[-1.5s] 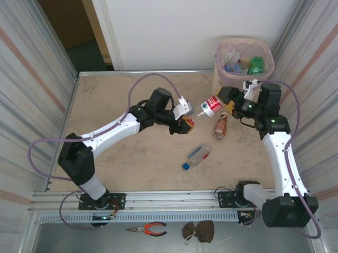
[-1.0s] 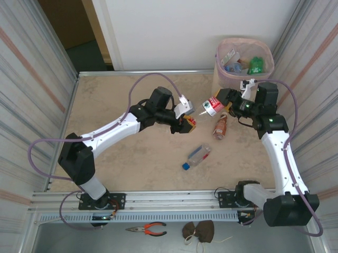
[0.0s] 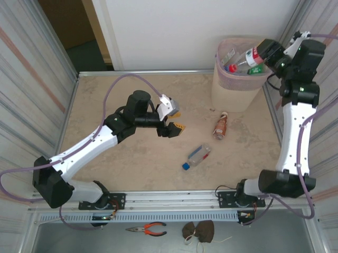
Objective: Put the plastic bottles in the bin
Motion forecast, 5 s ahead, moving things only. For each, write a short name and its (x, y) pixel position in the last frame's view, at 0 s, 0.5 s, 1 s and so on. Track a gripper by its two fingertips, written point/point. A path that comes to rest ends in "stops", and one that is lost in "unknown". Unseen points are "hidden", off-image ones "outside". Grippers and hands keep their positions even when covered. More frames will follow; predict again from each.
clear bottle with red label: (251, 58) (248, 55) (245, 52) (242, 51) (239, 56) stops
robot's left gripper: (180, 116)/(184, 128) (179, 116)/(183, 128) (180, 118)/(184, 129) (180, 118)/(184, 129) (180, 118)/(184, 129) (179, 118)/(184, 128) (180, 118)/(184, 129) (182, 124)/(186, 134) (186, 141)/(191, 152) (185, 162)/(190, 172) (182, 167)/(187, 175)
robot's right gripper: (262, 44)/(269, 51) (274, 28)/(283, 33) (258, 37)/(264, 42) (246, 38)/(253, 43) (245, 46)/(259, 51) (255, 34)/(268, 39) (247, 45)/(256, 48) (249, 46)/(258, 50) (258, 46)/(268, 51) (256, 69)/(266, 74) (254, 76)/(265, 82)

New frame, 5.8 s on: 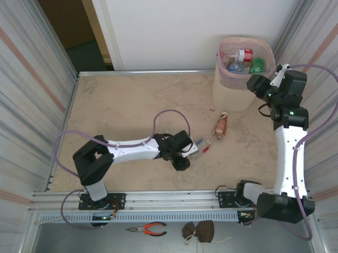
clear bottle with blue cap: (198, 149) (199, 137) (200, 124) (201, 114) (204, 111) (223, 90) (254, 57) (257, 48) (253, 51) (252, 53) (253, 55)
robot's left gripper: (183, 162)/(186, 166) (188, 137)/(191, 141) (190, 133)/(192, 137) (191, 133)/(193, 137) (190, 132)/(193, 138) (183, 123)/(188, 133) (180, 122)/(186, 132) (177, 119)/(183, 129) stops
robot's right gripper: (252, 79)/(262, 85) (234, 88)/(244, 94) (211, 93)/(221, 98) (202, 95)/(210, 99) (203, 95)/(209, 98) (231, 70)/(236, 75) (273, 38)/(276, 45) (277, 29)/(280, 36) (265, 37)/(268, 43) (263, 38)/(270, 49) (279, 30)/(286, 38)

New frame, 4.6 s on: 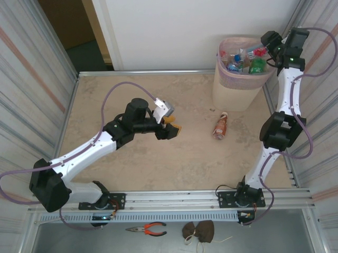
clear bottle with blue cap: (252, 53) (253, 55) (246, 56) (246, 58) stops
brown coffee bottle: (221, 126) (221, 126) (221, 126) (221, 126) (221, 126) (221, 126) (221, 126) (221, 126) (222, 126) (220, 124) (214, 121)
robot's left gripper: (175, 120)/(181, 129) (175, 121)/(181, 129) (175, 120)/(181, 129) (175, 120)/(181, 129) (174, 122)/(180, 130) (175, 123)/(180, 131) (193, 124)/(200, 131) (211, 120)/(221, 128) (213, 127)/(224, 136) (212, 130)/(219, 136) (203, 123)/(210, 131)
robot's right gripper: (266, 37)/(274, 48) (277, 30)/(284, 38) (259, 45)/(264, 50) (257, 41)/(263, 47) (242, 42)/(248, 47) (243, 44)/(249, 48) (272, 41)/(279, 47) (279, 66)/(286, 73) (274, 68)/(281, 75) (271, 73)/(277, 79) (258, 88)/(265, 95)

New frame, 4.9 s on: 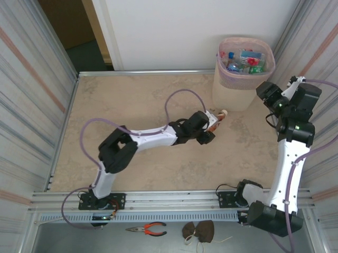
brown coffee bottle: (215, 122) (210, 116) (205, 111) (212, 102) (227, 83) (242, 64) (240, 66) (239, 69) stops
robot's left gripper: (204, 127)/(211, 135) (196, 114)/(203, 122) (198, 116)/(203, 126) (197, 114)/(204, 127) (189, 111)/(197, 126) (183, 110)/(192, 124) (178, 108)/(188, 121) (177, 110)/(186, 122) (175, 111)/(185, 122) (142, 111)/(158, 119) (111, 121)/(130, 123)
robot's right gripper: (261, 86)/(268, 92) (239, 90)/(246, 98) (219, 88)/(223, 93) (219, 88)/(222, 91) (251, 61)/(254, 65) (269, 44)/(272, 49) (262, 46)/(265, 51) (272, 52)/(279, 61) (269, 46)/(276, 52) (250, 75)/(268, 81) (232, 115)/(250, 119)

